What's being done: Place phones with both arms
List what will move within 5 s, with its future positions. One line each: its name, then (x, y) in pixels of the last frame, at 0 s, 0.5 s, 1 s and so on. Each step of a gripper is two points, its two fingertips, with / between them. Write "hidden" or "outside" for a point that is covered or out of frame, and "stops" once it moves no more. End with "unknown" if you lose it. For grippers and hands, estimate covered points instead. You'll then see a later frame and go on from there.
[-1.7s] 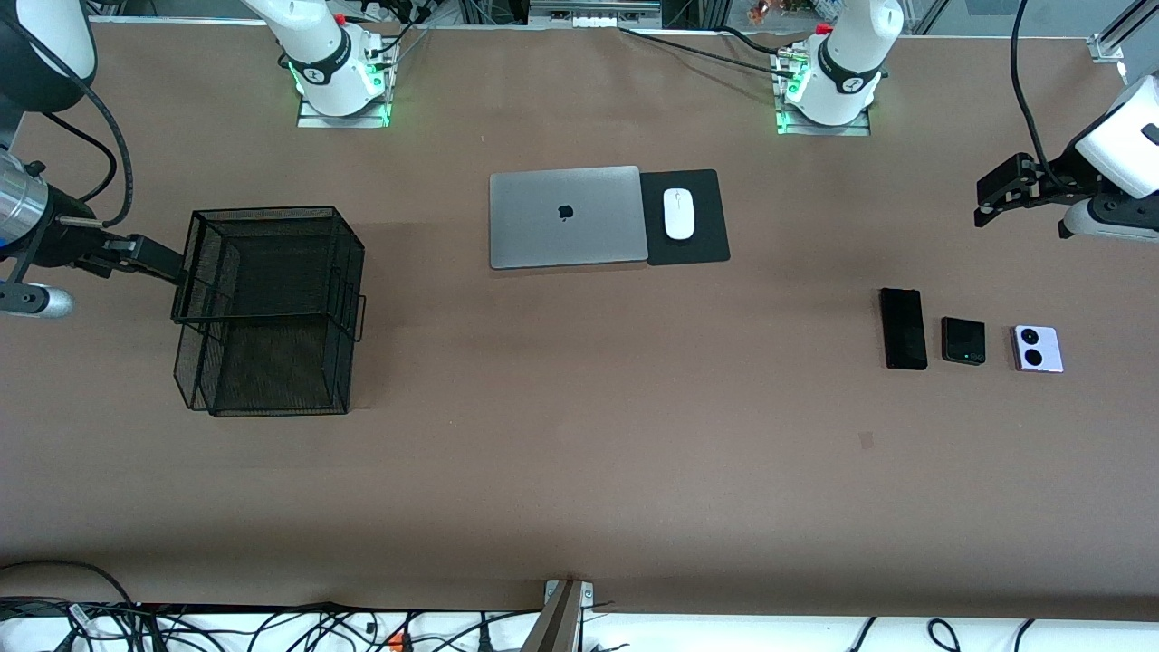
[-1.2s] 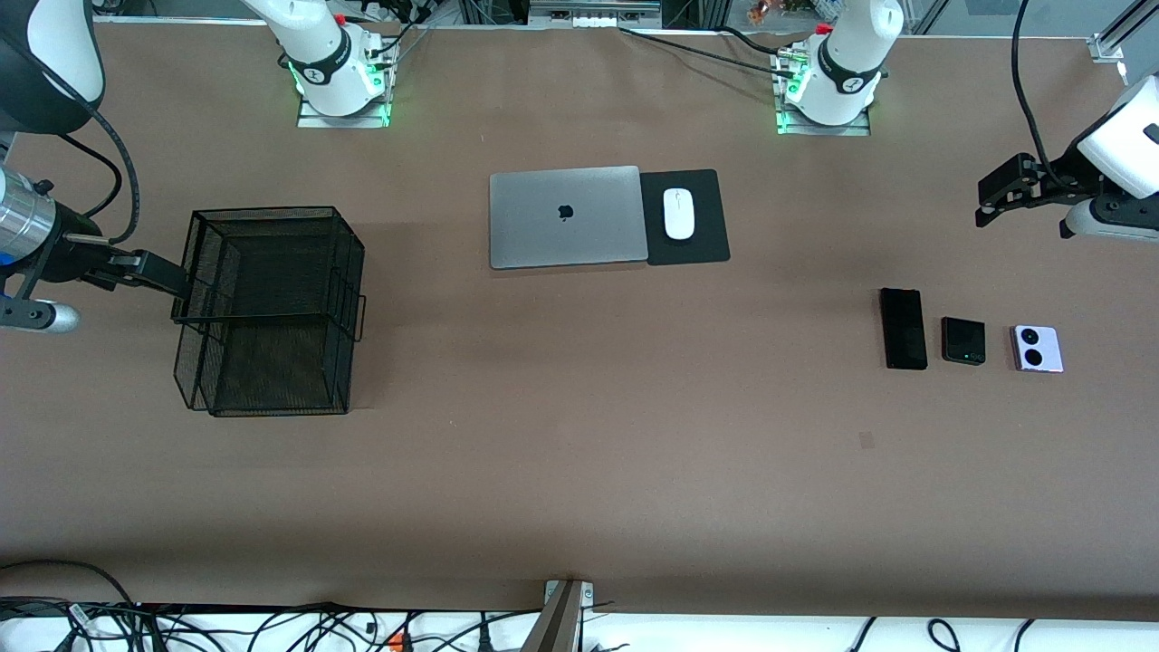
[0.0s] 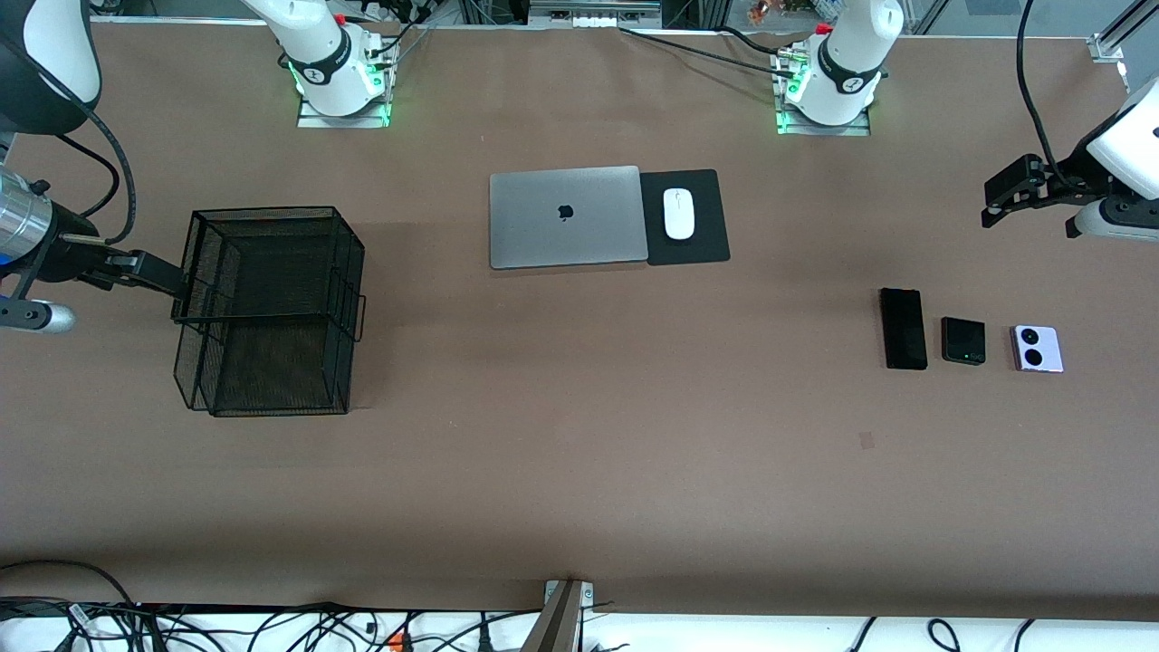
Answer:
robot's left gripper: (985, 221)/(1063, 229) (985, 221)/(1063, 229) (1003, 236)/(1084, 241) (976, 309)/(1048, 319) (947, 353)/(1009, 364) (912, 353)/(965, 363) (893, 336)/(943, 340) (884, 336)/(931, 334) (871, 337)/(917, 335) (873, 337)/(920, 340) (886, 335)/(933, 340)

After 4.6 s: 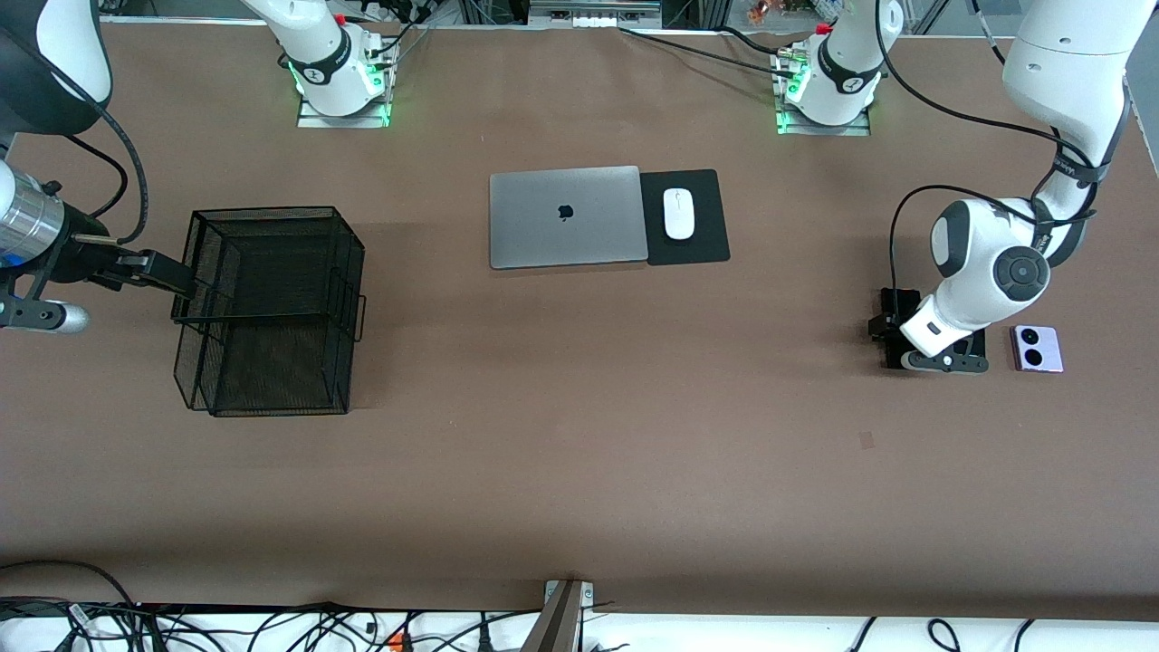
long black smartphone: (904, 328) (904, 328) (904, 328) (904, 328) (909, 337) (884, 361) (802, 371) (673, 347) (585, 334) (547, 324) (538, 321)
robot's left gripper: (875, 337)/(922, 341) (886, 335)/(933, 339) (882, 334)/(929, 339) (885, 336)/(923, 339) (887, 343)/(926, 345) (882, 372)/(925, 374) (784, 383)/(826, 387) (647, 357)/(687, 358) (565, 342)/(604, 338) (526, 337)/(565, 336) (514, 328)/(552, 329)

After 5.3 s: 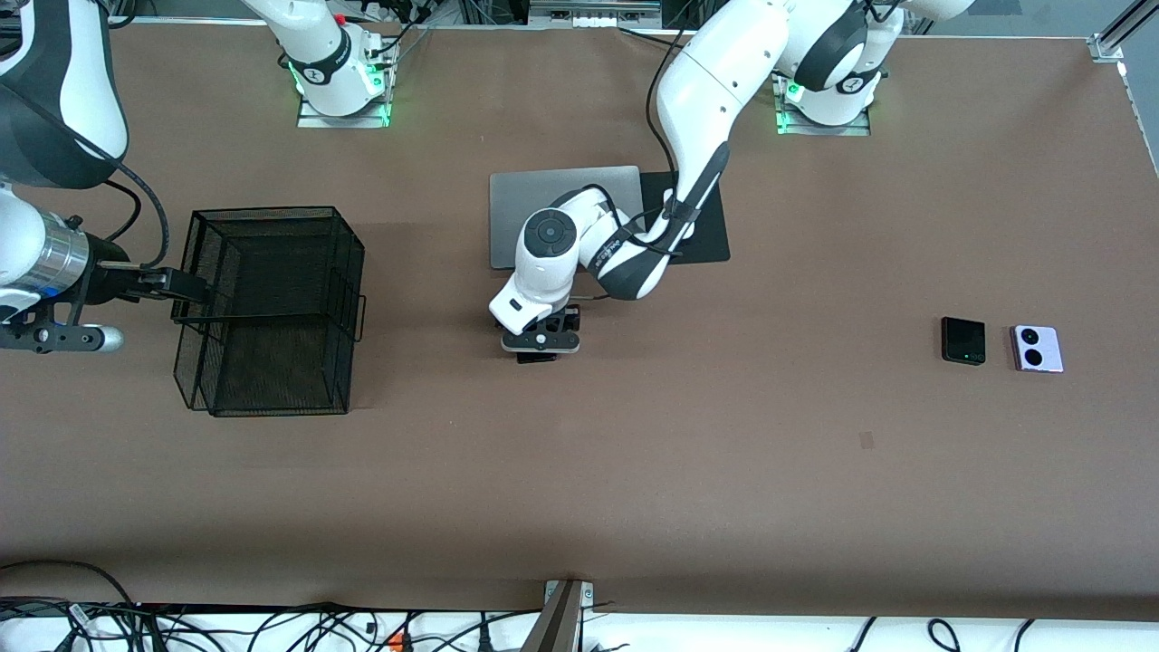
robot's left gripper: (511, 331)/(555, 332) (524, 332)/(571, 333) (576, 336)/(628, 341) (673, 354)/(728, 363) (822, 358)/(880, 375) (895, 367)/(953, 387) (918, 359)/(973, 378) (935, 343)/(988, 360) (973, 331)/(1028, 341) (944, 335)/(994, 341) (936, 337)/(984, 342)
robot's right gripper: (142, 296)/(205, 299) (142, 296)/(205, 299) (151, 297)/(214, 297) (291, 304)/(355, 294) (450, 329)/(507, 319) (504, 337)/(554, 328) (508, 333)/(554, 324) (511, 325)/(557, 316) stops

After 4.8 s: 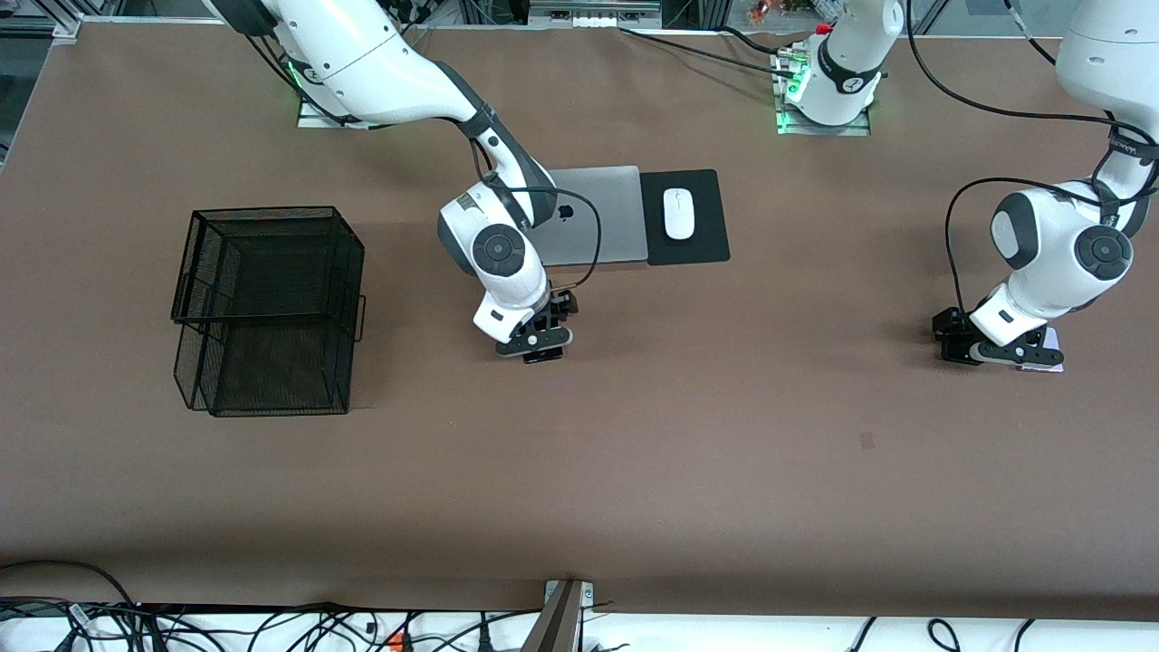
long black smartphone: (538, 321) (538, 323) (504, 337) (306, 327) (205, 286) (207, 278) (210, 272) (214, 269) (218, 269) (221, 268) (232, 270)
black folded flip phone: (963, 340) (963, 340) (963, 340) (963, 340) (963, 340) (966, 347) (968, 353) (926, 361) (860, 370) (793, 379) (682, 377)
robot's left gripper: (939, 337)/(988, 342) (934, 339)/(983, 345) (942, 343)/(991, 349) (939, 345)/(987, 352) (943, 347)/(983, 354) (945, 351)/(986, 356) (943, 360)/(984, 365) (950, 368)/(992, 372) (883, 384)/(925, 389) (767, 385)/(808, 387) (666, 378)/(706, 376)
robot's right gripper: (517, 326)/(561, 317) (520, 326)/(556, 319) (485, 339)/(525, 336) (317, 328)/(366, 335) (182, 285)/(233, 293) (179, 269)/(225, 270) (196, 273)/(239, 272) (196, 278)/(239, 277) (197, 278)/(240, 277) (202, 275)/(245, 274) (211, 267)/(253, 267)

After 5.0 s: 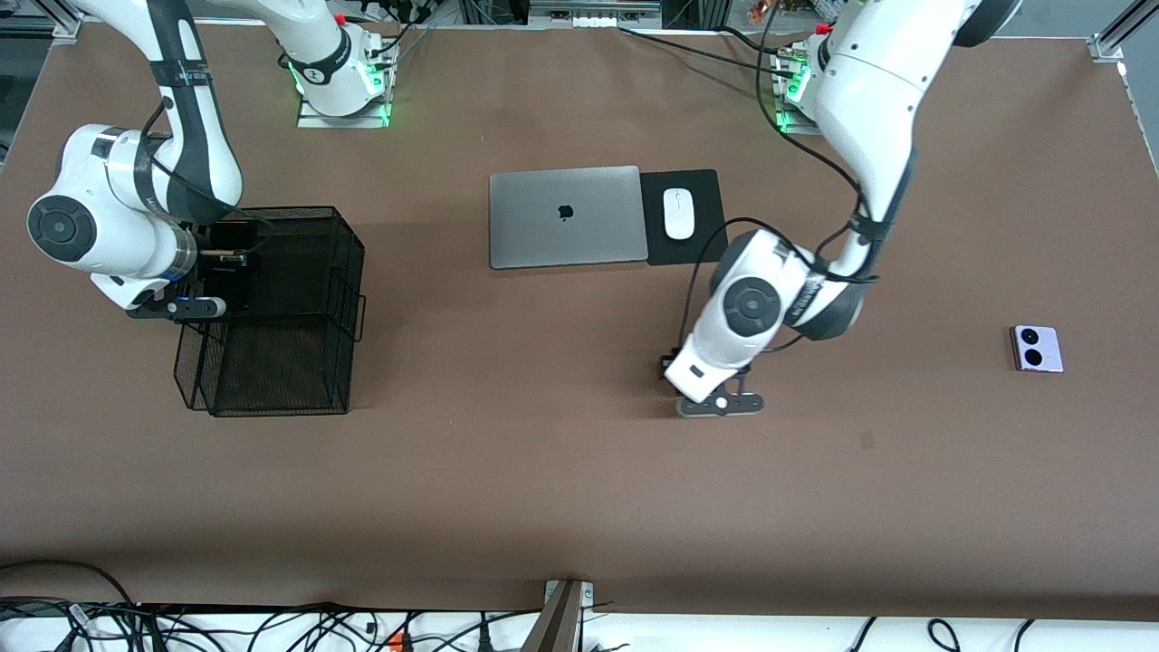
black folded flip phone: (686, 377) (633, 378) hidden hidden hidden hidden (583, 380) stops
robot's left gripper: (671, 379)/(712, 377) (618, 384)/(658, 382) (586, 385)/(626, 382) (568, 392)/(607, 388) (560, 389)/(606, 385) (572, 387)/(619, 383) (638, 391)/(690, 392) (755, 405)/(812, 414) (894, 400)/(958, 415) (1009, 406)/(1077, 423) (1037, 387)/(1100, 397)
robot's right gripper: (210, 268)/(253, 267) (203, 271)/(252, 270) (178, 281)/(234, 280) (161, 294)/(221, 292) (168, 296)/(229, 295) (179, 297)/(240, 297) (300, 296)/(359, 295) (467, 329)/(520, 323) (540, 371)/(588, 366) (554, 374)/(601, 370) (556, 378)/(603, 373)

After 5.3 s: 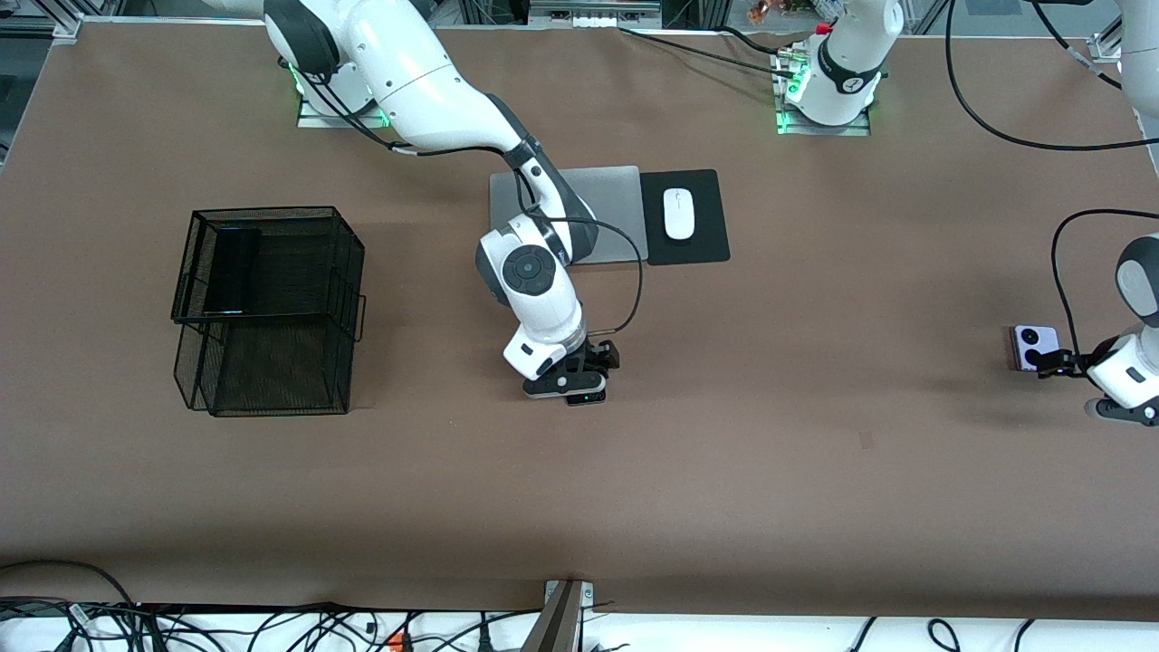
black folded flip phone: (583, 380) (583, 380) (578, 380) (570, 379) (460, 366) (313, 350) (250, 303) (263, 289) (273, 287) (284, 290) (284, 290)
lavender folded flip phone: (1038, 350) (1038, 350) (1038, 350) (1038, 350) (1038, 350) (1038, 350) (1038, 350) (1038, 350) (1039, 350) (1041, 362) (994, 383)
robot's left gripper: (1043, 373)/(1104, 380) (1058, 343)/(1115, 353) (1035, 353)/(1086, 359) (1029, 356)/(1079, 362) (1022, 355)/(1070, 359) (1015, 353)/(1063, 357) (1011, 355)/(1059, 358) (1014, 356)/(1056, 358) (1012, 360)/(1054, 361) (1019, 371)/(1063, 371) (966, 392)/(1013, 393)
robot's right gripper: (558, 378)/(604, 373) (561, 379)/(607, 374) (566, 380)/(605, 374) (559, 378)/(598, 372) (491, 376)/(536, 370) (279, 349)/(333, 345) (224, 285)/(272, 286) (244, 265)/(289, 267) (256, 262)/(300, 265) (266, 263)/(310, 265) (258, 264)/(311, 267)

